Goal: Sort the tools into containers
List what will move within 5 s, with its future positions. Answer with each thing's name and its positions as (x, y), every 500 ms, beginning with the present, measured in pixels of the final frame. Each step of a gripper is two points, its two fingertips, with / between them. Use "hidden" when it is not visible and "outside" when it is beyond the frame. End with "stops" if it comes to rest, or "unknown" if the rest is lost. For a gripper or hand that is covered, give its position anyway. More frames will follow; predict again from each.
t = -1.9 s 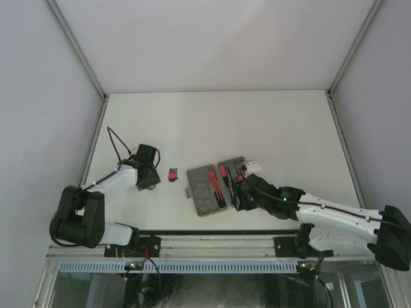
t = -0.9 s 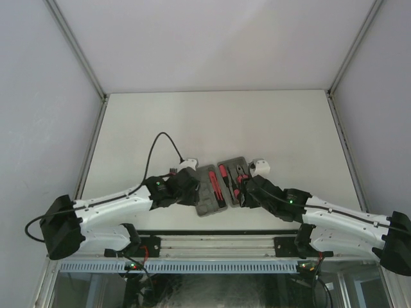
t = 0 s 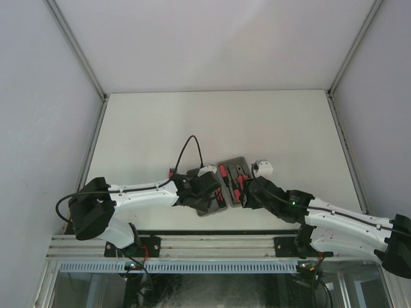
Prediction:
robot's left gripper: (199, 204)/(207, 207) (199, 205)/(210, 209) (197, 200)/(209, 204) (191, 196)/(200, 197) (194, 200)/(197, 200) (193, 197)/(197, 198) (195, 202)/(198, 203) (199, 200)/(201, 201) (201, 201)/(202, 201) stops
robot's right gripper: (241, 197)/(250, 196) (240, 197)/(250, 196) (239, 197)/(249, 196) (219, 200)/(224, 199) (206, 206)/(209, 205) stops

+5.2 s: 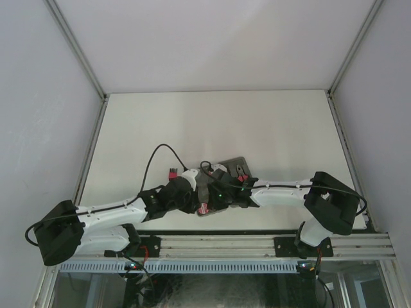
red-labelled tape roll: (203, 208) (204, 208) (205, 207) (207, 206) (210, 205) (212, 204) (210, 206) (208, 207) stops
open grey tool case: (223, 186) (224, 186) (225, 185) (227, 185) (229, 183) (231, 182) (229, 184) (227, 185) stops
robot's left gripper: (200, 205)/(200, 205) (201, 205)/(201, 205) (202, 204)/(202, 204) (202, 204)/(202, 204) (206, 203)/(206, 203) (207, 203)/(207, 203) (205, 203)/(208, 204) (199, 205)/(203, 206) (198, 206)/(200, 206) (178, 188)/(182, 188) (163, 178)/(174, 177)
robot's right gripper: (208, 207)/(209, 206) (209, 207)/(209, 207) (210, 206)/(210, 206) (210, 206)/(211, 206) (215, 204)/(215, 204) (216, 203)/(216, 203) (213, 205)/(214, 205) (212, 204)/(213, 204) (211, 203)/(211, 203) (215, 199)/(216, 199) (221, 201)/(221, 201)

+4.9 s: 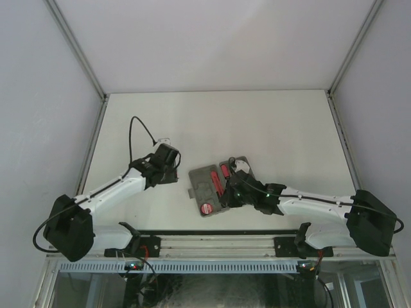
hex key set in red holder: hidden hidden (172, 175) (176, 175) (180, 175) stops
robot's left gripper: (164, 178)/(173, 177) (165, 174)/(178, 174) (167, 175)/(176, 175) (171, 173)/(177, 173) (168, 169)/(174, 169) (168, 171)/(181, 171) (173, 174)/(184, 175) (175, 174)/(182, 175) (173, 172)/(182, 172) (174, 176)/(185, 177) (176, 176)/(182, 176)
robot's right gripper: (220, 200)/(221, 200) (227, 200)/(228, 200) (230, 201)/(231, 201) stops

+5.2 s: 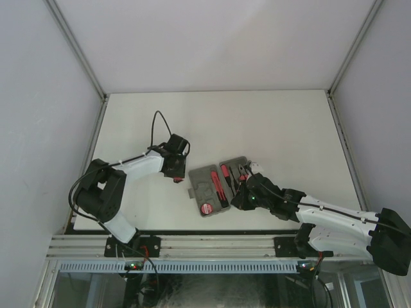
hex key set in red holder: (179, 176) (182, 177) (183, 177) (183, 177) hidden hidden hidden (177, 192) stops
robot's left gripper: (175, 176)/(182, 177) (172, 174)/(180, 175) (174, 177)/(183, 177) (177, 177)/(187, 177) (176, 178)/(187, 178) (178, 181)/(185, 181) (172, 191)/(179, 191) (172, 196)/(179, 195) (171, 195)/(177, 195) (161, 183)/(169, 181) (133, 175)/(143, 172)
robot's right gripper: (232, 202)/(233, 202) (232, 202)/(233, 202) (232, 202)/(233, 202) (232, 202)/(233, 202) (232, 202)/(233, 202) (232, 202)/(233, 202) (231, 202)/(232, 202) (229, 202)/(230, 202) (227, 203)/(228, 203) (207, 195)/(212, 195) (174, 187)/(185, 186)

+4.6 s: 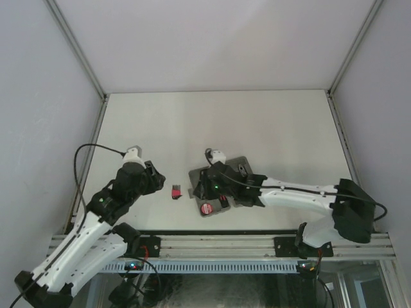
hex key set in red holder: (176, 192) (176, 192) (176, 192) (176, 192) (176, 192) (174, 193) (175, 194) (178, 195) (182, 195) (190, 191) (196, 187)
robot's left gripper: (155, 180)/(163, 177) (128, 177)/(139, 174) (115, 181)/(127, 176) stops
robot's right gripper: (194, 193)/(200, 192) (168, 183)/(180, 182) (168, 183)/(178, 182) (170, 187)/(181, 186) (172, 192)/(183, 190) (171, 193)/(178, 193) (173, 194)/(180, 193) (176, 196)/(184, 195) (178, 197)/(185, 196) (177, 194)/(184, 192) (196, 186)/(203, 186)

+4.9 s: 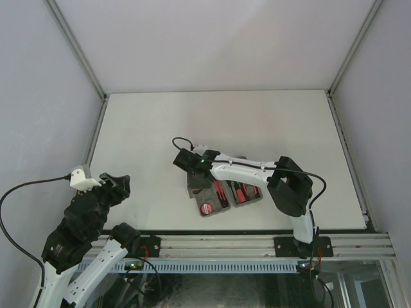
robot's right gripper: (194, 187)/(201, 186) (195, 178)/(203, 179) (194, 178)/(204, 181) (197, 179)/(201, 181) (198, 175)/(199, 175) (199, 180)/(200, 180) (200, 174)/(200, 174) (202, 175)/(202, 175) (198, 171)/(201, 178) (198, 171)/(203, 181) (202, 173)/(211, 181)

